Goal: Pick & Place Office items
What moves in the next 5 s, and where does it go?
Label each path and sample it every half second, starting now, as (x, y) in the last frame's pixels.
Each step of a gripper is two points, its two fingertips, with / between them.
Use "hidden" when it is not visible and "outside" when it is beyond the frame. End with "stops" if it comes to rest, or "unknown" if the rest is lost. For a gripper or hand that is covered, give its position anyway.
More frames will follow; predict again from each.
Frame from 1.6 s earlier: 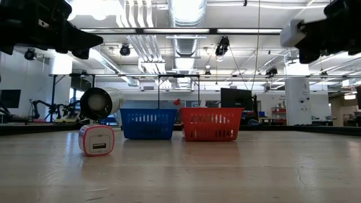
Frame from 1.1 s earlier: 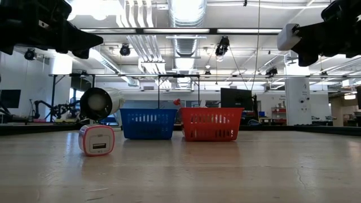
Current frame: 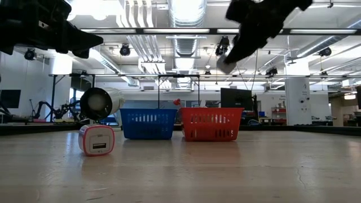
plain white charger: (226, 64) (221, 90) (218, 110) hidden hidden hidden hidden hidden hidden hidden hidden
robot's left gripper: (102, 40)/(101, 40) (102, 40)/(101, 40) (102, 40)/(101, 40) (102, 40)/(101, 40) (102, 40)/(101, 40) (101, 44)/(101, 44) (101, 45)/(101, 45) (103, 48)/(102, 47) (104, 50)/(104, 50) (105, 54)/(105, 54) (114, 53)/(113, 53)
robot's right gripper: (229, 60)/(227, 63) (219, 95)/(217, 95) (221, 108)/(218, 109) (220, 107)/(217, 107) (219, 69)/(216, 74) outside (277, 0)/(277, 0) (274, 30)/(274, 30) (273, 34)/(273, 34) stops

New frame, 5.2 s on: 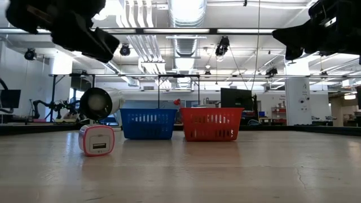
white charger with pink trim: (96, 140) (96, 140) (96, 140) (96, 140) (99, 115) (97, 63) (94, 6) (86, 20) (86, 25) (113, 10) (184, 35)
robot's left gripper: (110, 56)/(103, 53) (120, 70)/(84, 59) (116, 121)/(72, 117) (115, 137)/(69, 136) (101, 134)/(75, 133) (120, 42)/(106, 38) (103, 6)/(96, 0) (94, 19)/(89, 13) (94, 25)/(89, 19) (117, 3)/outside (192, 31)/(191, 26)
robot's right gripper: (272, 34)/(272, 34) (273, 34)/(272, 34) (273, 32)/(273, 32) (273, 32)/(273, 32) (274, 31)/(274, 31) (278, 27)/(278, 27) (278, 30)/(278, 30) (278, 33)/(278, 33) (278, 33)/(278, 33) (278, 33)/(278, 33) (278, 36)/(278, 36)

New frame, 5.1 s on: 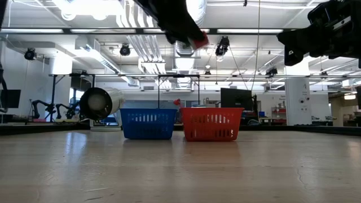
white charger with pink trim: (198, 40) (215, 103) hidden hidden hidden hidden hidden hidden hidden hidden hidden
robot's left gripper: (201, 42)/(201, 38) (217, 102)/(217, 100) (215, 115)/(215, 113) (211, 70)/(207, 61) (150, 15)/(145, 10) (105, 24)/(105, 24) (94, 32)/(94, 32) (93, 48)/(92, 48) (90, 38)/(90, 37) (86, 20)/(85, 19) (90, 29)/(90, 29)
robot's right gripper: (278, 36)/(278, 36) (278, 37)/(278, 37) (278, 38)/(278, 38) (278, 38)/(278, 38) (278, 36)/(278, 36) (278, 35)/(278, 35) (271, 50)/(271, 50) (273, 42)/(273, 42) (273, 40)/(273, 40) (274, 36)/(274, 36) (274, 36)/(274, 36)

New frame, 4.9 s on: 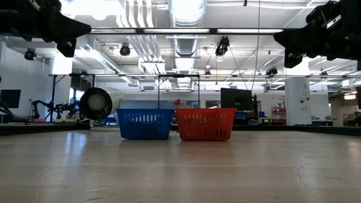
robot's left gripper: (90, 29)/(90, 29) (98, 23)/(98, 22) (47, 35)/(47, 35) outside outside stops

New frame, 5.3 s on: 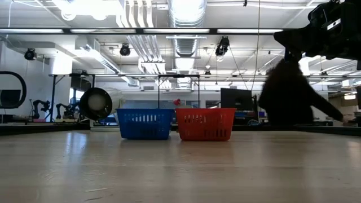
white charger with black end: hidden hidden hidden hidden hidden hidden hidden (77, 137) (77, 137) (77, 137) (86, 114)
robot's left gripper: outside outside outside outside outside outside (67, 121)/(66, 121) (101, 94)/(100, 92) (81, 115)/(86, 103) (79, 143)/(83, 142) (76, 145)/(74, 144)

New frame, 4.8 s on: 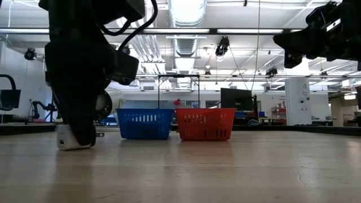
white charger with black end: (77, 137) (99, 80) (117, 34) hidden (95, 28) (93, 36) (90, 49) (88, 58) (98, 41) (132, 25) (165, 32)
robot's left gripper: (79, 144)/(81, 144) (82, 130)/(76, 127) (126, 27)/(120, 19) outside (104, 21)/(99, 15) (102, 57)/(98, 54) (97, 61)/(91, 59) (95, 62)/(89, 60) (97, 38)/(92, 33) (135, 18)/(134, 13) (180, 61)/(180, 59)
robot's right gripper: (273, 39)/(273, 39) (273, 39)/(273, 39) (273, 39)/(273, 39) (274, 35)/(274, 35) (273, 33)/(273, 33) (270, 39)/(270, 39) (269, 43)/(269, 43) stops

